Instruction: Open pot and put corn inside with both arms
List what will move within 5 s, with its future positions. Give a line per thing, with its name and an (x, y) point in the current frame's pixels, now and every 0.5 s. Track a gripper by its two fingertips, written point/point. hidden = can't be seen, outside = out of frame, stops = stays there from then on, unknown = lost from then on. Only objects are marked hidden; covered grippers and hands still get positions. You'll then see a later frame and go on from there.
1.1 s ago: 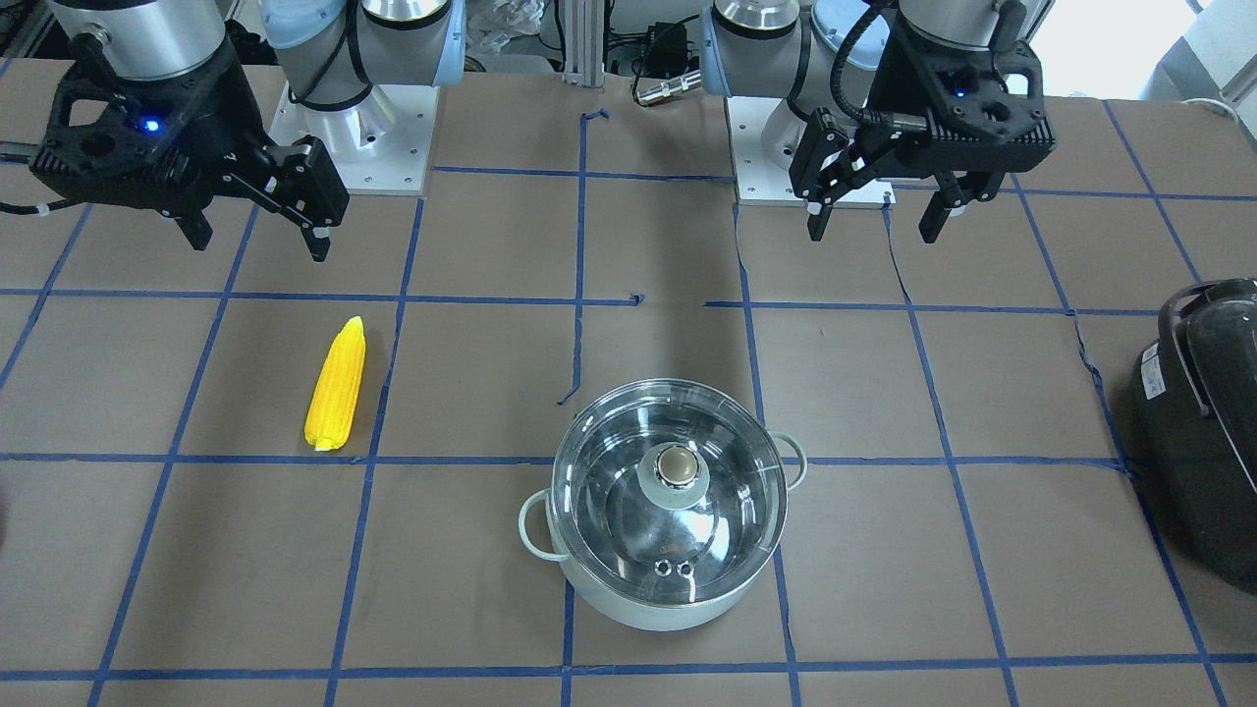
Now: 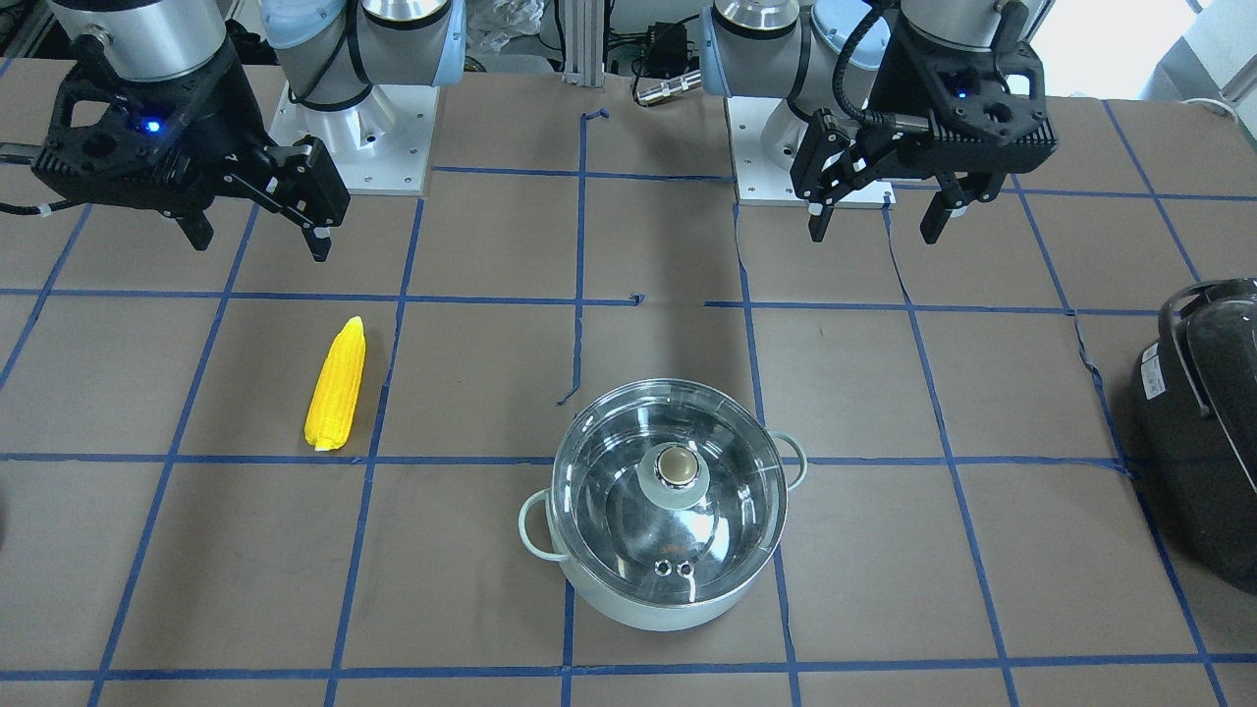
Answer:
yellow corn cob: (336, 385) (336, 385) (336, 385) (336, 385) (336, 385) (336, 385) (336, 385) (336, 391) (338, 417) (340, 443) (455, 476)
glass pot lid: (670, 489) (670, 489) (670, 489) (670, 489) (670, 489) (670, 489) (670, 489) (692, 486) (785, 475) (879, 464) (934, 470)
robot's left gripper: (921, 240)/(819, 238) (925, 262)/(822, 260) (885, 312)/(777, 307) (764, 441)/(668, 438) (721, 483)/(632, 480) (711, 482)/(630, 481) (697, 480)/(644, 483) (698, 478)/(651, 480) (770, 461)/(722, 462) (906, 453)/(859, 452) (998, 462)/(958, 460)
robot's right gripper: (323, 255)/(213, 245) (324, 254)/(215, 244) (329, 259)/(221, 250) (351, 286)/(252, 277) (381, 343)/(297, 337) (374, 377)/(302, 374) (364, 384)/(301, 381) (366, 391)/(311, 389) (349, 402)/(318, 401) (359, 445)/(329, 447) (489, 494)/(457, 498)

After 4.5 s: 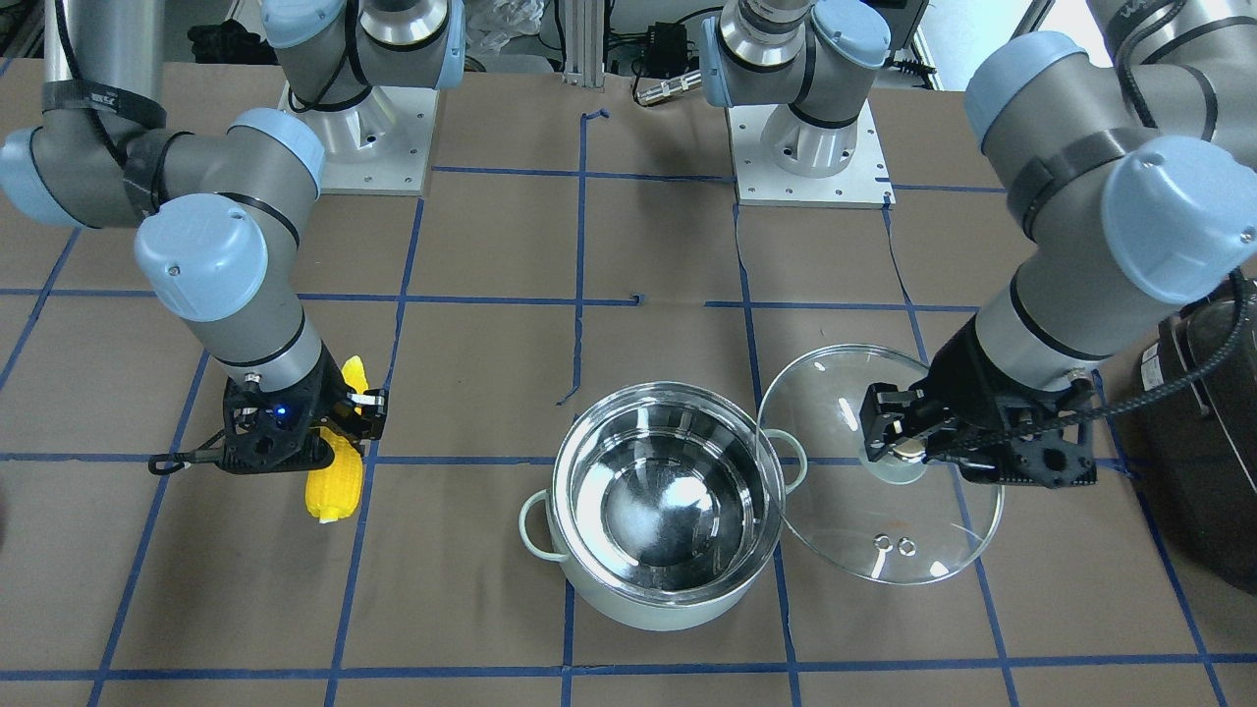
yellow corn cob: (340, 444) (457, 476) (554, 500) (606, 505) (658, 510) (670, 511) stops
glass pot lid: (880, 464) (934, 470) (971, 476) (967, 480) stops
robot's left gripper: (908, 453)/(861, 452) (999, 462)/(959, 460) (1009, 474)/(972, 474) (995, 478)/(961, 478) (1003, 479)/(952, 480) (1021, 479)/(959, 481) (1038, 433)/(964, 435) (962, 326)/(869, 331) (918, 236)/(819, 236) (909, 245)/(811, 245) (912, 246)/(813, 245)
robot's right gripper: (360, 446)/(330, 448) (492, 495)/(460, 498) (632, 484)/(600, 486) (691, 477)/(661, 478) (706, 474)/(649, 479) (703, 448)/(617, 456) (611, 391)/(512, 393) (469, 285)/(360, 280) (402, 232)/(292, 226) stops

